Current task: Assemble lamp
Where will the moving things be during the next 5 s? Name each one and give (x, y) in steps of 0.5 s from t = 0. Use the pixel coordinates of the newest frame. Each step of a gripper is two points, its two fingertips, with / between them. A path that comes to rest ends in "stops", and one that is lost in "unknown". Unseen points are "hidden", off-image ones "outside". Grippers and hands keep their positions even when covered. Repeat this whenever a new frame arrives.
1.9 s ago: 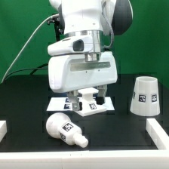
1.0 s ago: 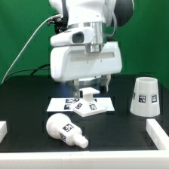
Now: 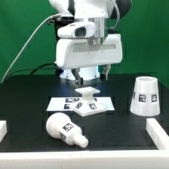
white lamp base: (88, 103) (88, 103) (88, 103) (88, 102) (89, 101) (99, 101) (108, 102) (113, 107) (131, 129) (135, 135) (137, 138)
gripper: (82, 84)/(102, 80) (85, 87)/(105, 83) (79, 92)/(98, 88) (79, 96)/(98, 91) (82, 95)/(96, 92) (90, 93)/(108, 90) (99, 93)/(120, 90) (100, 96)/(121, 93) (122, 123)/(147, 118) (122, 124)/(146, 120) (126, 130)/(151, 125)

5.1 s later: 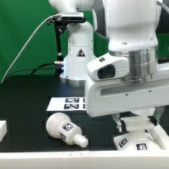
white light bulb: (65, 130) (65, 130) (65, 130) (65, 130) (65, 130) (65, 130) (65, 130) (65, 130) (65, 130) (67, 129) (70, 128)
gripper: (126, 130)/(151, 126) (122, 131)/(155, 125) (120, 102)/(155, 98) (122, 97)/(158, 95) (103, 96)/(129, 101) (106, 97)/(124, 104) (90, 102)/(87, 116) (100, 103)/(89, 118) (80, 107)/(58, 123) (85, 119)/(65, 137) (86, 126)/(70, 142)

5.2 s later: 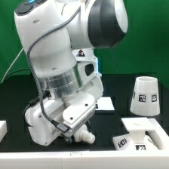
white light bulb: (71, 128) (69, 120) (68, 116) (64, 114) (60, 115) (58, 116) (55, 116) (53, 117) (53, 117) (55, 116) (56, 116)
gripper: (84, 128)/(72, 139) (83, 121)/(76, 132) (79, 112)/(78, 122) (68, 110)/(77, 115) (62, 110)/(76, 112) (53, 113)/(69, 112) (46, 116)/(61, 114) (42, 117)/(65, 113) (41, 117)/(67, 112) (39, 117)/(66, 112) (40, 120)/(68, 116)

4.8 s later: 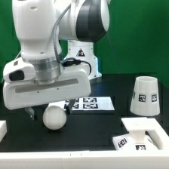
white light bulb: (55, 116) (57, 116) (59, 116) (58, 115) (57, 115) (58, 115) (58, 114) (67, 101) (97, 77) (106, 76) (126, 76)
gripper: (38, 119)/(66, 114) (44, 120)/(71, 115) (45, 121)/(72, 117) (40, 120)/(67, 118) (40, 119)/(67, 118) (46, 113)/(68, 115) (48, 113)/(70, 114) (58, 97)/(82, 97) (82, 78)/(108, 76) (95, 74)/(122, 71) (115, 75)/(144, 69)

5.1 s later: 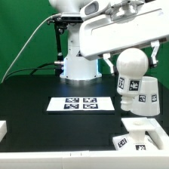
white light bulb: (131, 76) (124, 78) (129, 80) (140, 85) (134, 91) (139, 93) (139, 100) (138, 101) (137, 103) (136, 103) (135, 102)
gripper: (120, 73)/(150, 67) (119, 76)/(148, 70) (123, 79)/(152, 71) (131, 82)/(160, 74) (121, 89)/(150, 82) (128, 90)/(156, 83) (128, 97)/(156, 91) (125, 101)/(155, 94) (124, 96)/(158, 89) (114, 96)/(148, 89) (114, 95)/(148, 89)

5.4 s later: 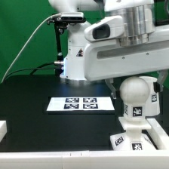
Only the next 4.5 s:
white lamp base: (134, 138) (135, 138) (139, 138) (139, 139) (139, 140) (139, 140) (139, 140) (140, 140) (141, 141) (141, 142)
white light bulb: (135, 102) (138, 103) (144, 102) (141, 103) (139, 104) (138, 104) (139, 104) (139, 104) (141, 105) (142, 106)
gripper: (120, 97)/(154, 91) (123, 97)/(157, 93) (136, 94)/(161, 96) (141, 94)/(163, 97) (125, 95)/(161, 92) (121, 99)/(154, 94) (129, 99)/(153, 95) (126, 99)/(155, 96) (127, 98)/(154, 99) (124, 98)/(157, 99)

